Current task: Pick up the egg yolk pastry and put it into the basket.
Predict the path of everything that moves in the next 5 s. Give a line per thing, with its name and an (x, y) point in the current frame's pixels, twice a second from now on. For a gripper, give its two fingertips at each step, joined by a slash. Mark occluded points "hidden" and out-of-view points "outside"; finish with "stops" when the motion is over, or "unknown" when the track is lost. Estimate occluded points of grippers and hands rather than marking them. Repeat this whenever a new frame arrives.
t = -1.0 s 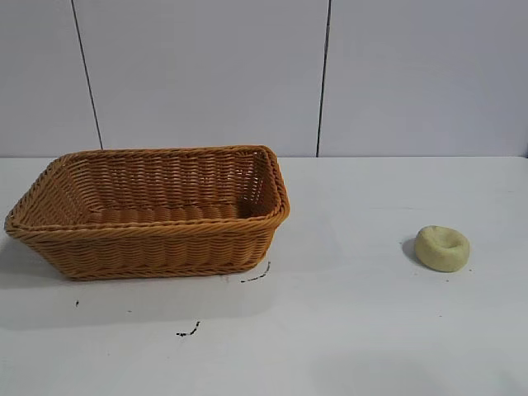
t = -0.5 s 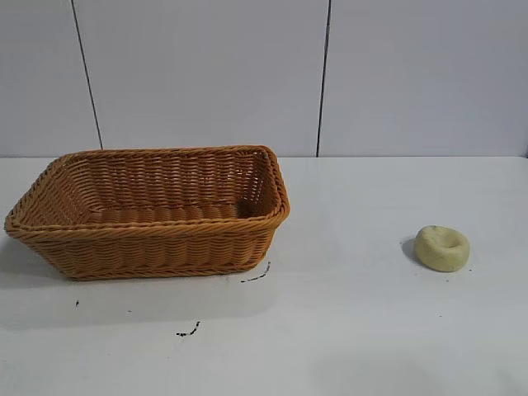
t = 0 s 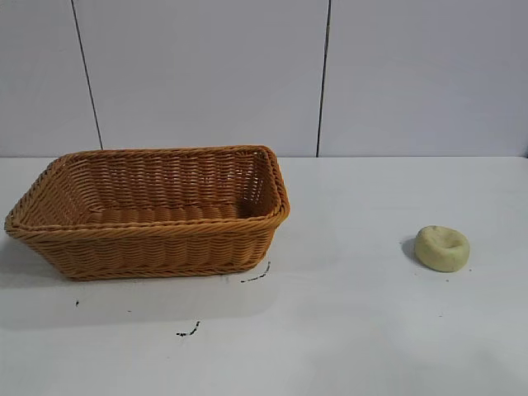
pale yellow egg yolk pastry: (442, 248) (442, 248) (442, 248) (442, 248) (442, 248) (443, 248) (443, 247) (438, 219) (418, 122) (308, 71) (192, 120)
black robot gripper: outside outside (479, 155)/(526, 156) (450, 191)/(510, 191) (421, 228)/(492, 227) (414, 248)/(480, 243) (428, 253)/(473, 243) (431, 229)/(461, 216) (409, 133)/(440, 120) (300, 83)/(331, 69) (186, 134)/(213, 121)

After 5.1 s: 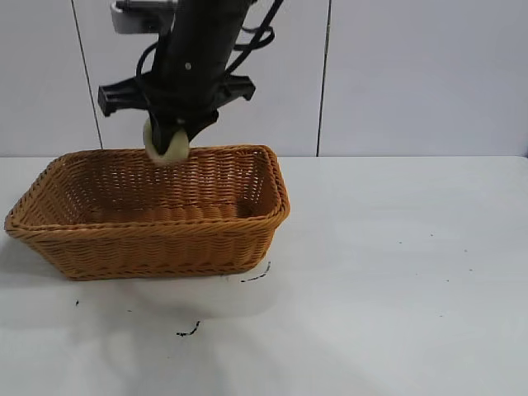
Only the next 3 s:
pale yellow egg yolk pastry: (166, 140) (162, 184) (162, 200) (162, 208) stops
black robot gripper: (161, 154)/(186, 142) (147, 185)/(180, 178) (222, 161)/(267, 157) (320, 124)/(378, 123) (391, 103)/(458, 105) outside outside

